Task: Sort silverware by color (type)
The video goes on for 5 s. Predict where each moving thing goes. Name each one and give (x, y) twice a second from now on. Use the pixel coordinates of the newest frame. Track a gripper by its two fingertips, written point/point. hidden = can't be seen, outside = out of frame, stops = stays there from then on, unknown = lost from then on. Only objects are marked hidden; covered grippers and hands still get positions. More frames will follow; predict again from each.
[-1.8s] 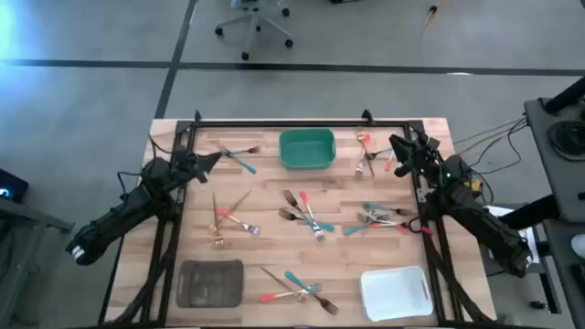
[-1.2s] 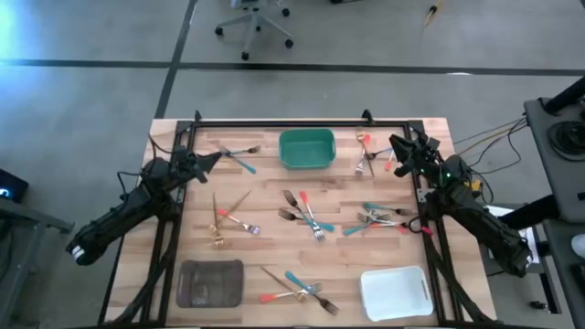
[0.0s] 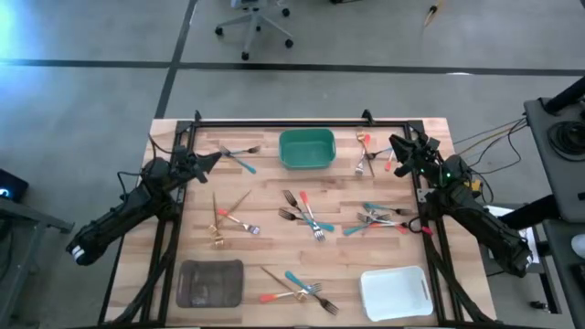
robot's right gripper: (384, 139)/(386, 137) (379, 145)/(381, 143) (379, 145)/(380, 143) (379, 145)/(380, 143) (384, 139)/(384, 138) (388, 136)/(389, 135) (398, 118)/(398, 118) (393, 140)/(396, 140) (385, 155)/(388, 155) (387, 155)/(394, 156) (387, 161)/(393, 161)

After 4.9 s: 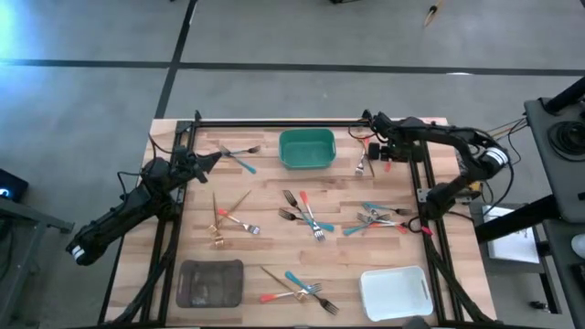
red-handled silver fork: (393, 153) (393, 152) (392, 152) (392, 151) (392, 151) (391, 150) (389, 149) (388, 144) (382, 140) (372, 156) (370, 157)
robot's right gripper: (388, 161)/(394, 161) (388, 161)/(393, 161) (391, 158)/(392, 158) (390, 141)/(391, 141) (391, 150)/(394, 150) (388, 156)/(394, 157) (389, 155)/(391, 155) (392, 154)/(392, 154) (380, 140)/(380, 140) (373, 143)/(373, 143) (369, 158)/(375, 159)

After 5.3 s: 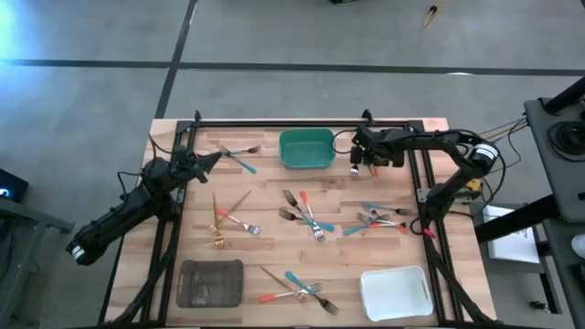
red-handled silver fork: (368, 157) (368, 157) (369, 156) (364, 150) (336, 132) (324, 137) (316, 149) (309, 161) stops
robot's right gripper: (370, 161)/(375, 161) (375, 162)/(376, 162) (376, 163)/(376, 163) (373, 153)/(373, 153) (333, 134)/(333, 134) (314, 138)/(314, 138) (310, 148)/(311, 147) (327, 142)/(330, 138) (360, 148)/(362, 144) (363, 157)/(366, 154) (372, 160)/(376, 155)

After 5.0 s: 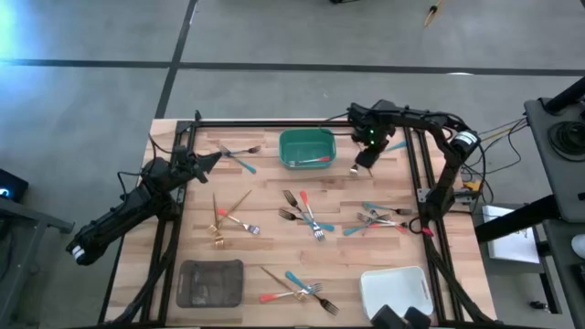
teal-handled black fork: (384, 151) (384, 151) (384, 151) (384, 151) (386, 151) (383, 157) (373, 173) hidden hidden (391, 285) (391, 285)
robot's right gripper: (372, 160)/(376, 155) (381, 156)/(382, 152) (378, 154)/(379, 149) (381, 157)/(381, 152) (381, 151)/(381, 151) (377, 152)/(377, 152) (368, 183)/(368, 183) (394, 259)/(394, 258) (396, 279)/(396, 278) (397, 284)/(397, 282) (400, 285)/(399, 279)

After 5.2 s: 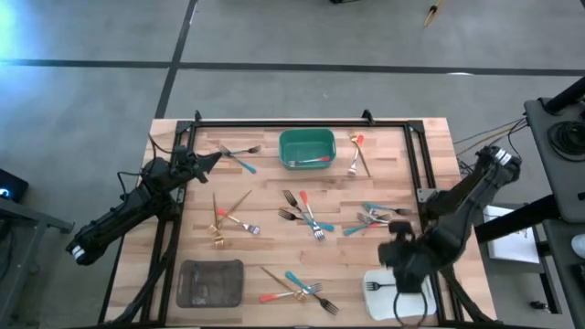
gold fork: (360, 154) (360, 154) (360, 154) (360, 154) (360, 154) (360, 154) (360, 154) (356, 143) (350, 131) (334, 137) (313, 148)
robot's right gripper: (387, 262)/(386, 257) (361, 194)/(363, 189) (364, 166)/(367, 163) (364, 155)/(371, 151) (360, 158)/(365, 155) (359, 160)/(364, 156) (362, 157)/(363, 156) (359, 147)/(360, 147) (349, 138)/(350, 137) (343, 146)/(343, 146) (312, 162)/(312, 161)

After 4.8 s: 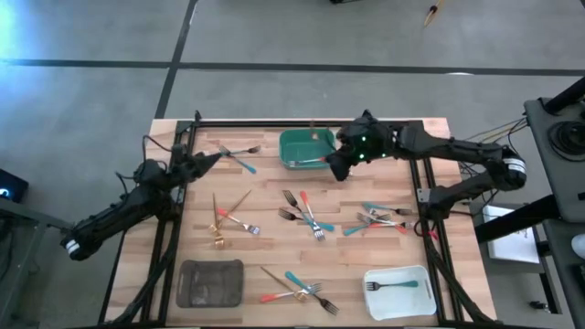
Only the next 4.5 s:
gold fork: (320, 146) (302, 150) (302, 148) (309, 129) (306, 127) (303, 127) stops
robot's left gripper: (222, 155)/(222, 155) (239, 158)/(239, 159) (256, 139)/(262, 143) (289, 129)/(293, 134) (294, 123)/(298, 127) (295, 122)/(298, 127) (298, 120)/(300, 125) (301, 119)/(302, 121) (301, 120)/(301, 120) (299, 116)/(299, 116)
robot's right gripper: (324, 159)/(324, 159) (308, 166)/(308, 166) (306, 159)/(306, 159) (311, 139)/(311, 139) (307, 134)/(308, 134) (303, 132)/(303, 131) (303, 132)/(303, 132) (303, 132)/(303, 132) (303, 132)/(303, 132) (305, 137)/(310, 130)

